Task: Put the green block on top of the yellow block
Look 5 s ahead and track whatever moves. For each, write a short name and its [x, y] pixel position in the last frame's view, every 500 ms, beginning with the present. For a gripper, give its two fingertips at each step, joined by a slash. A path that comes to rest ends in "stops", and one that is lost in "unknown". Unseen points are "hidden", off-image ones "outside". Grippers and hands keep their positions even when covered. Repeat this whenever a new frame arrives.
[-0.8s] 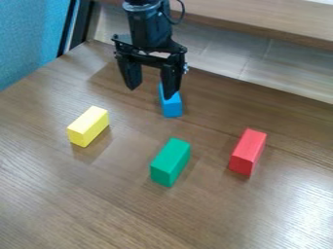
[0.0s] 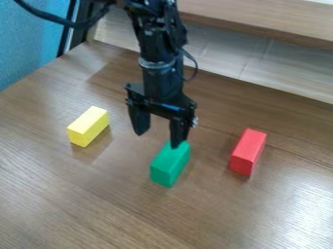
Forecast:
green block: [171, 162] [171, 162] [168, 161] [161, 157] [140, 138] [116, 115] [94, 100] [85, 103] [83, 109] stops
black robot gripper: [142, 134]/[177, 146] [150, 148]/[185, 162] [153, 157]/[186, 170] [148, 156]/[176, 169] [128, 138]/[155, 150] [105, 117]/[131, 127] [83, 103]/[109, 112] [73, 106]/[99, 115] [70, 111]/[95, 120] [69, 106]/[96, 114] [69, 95]/[97, 102]

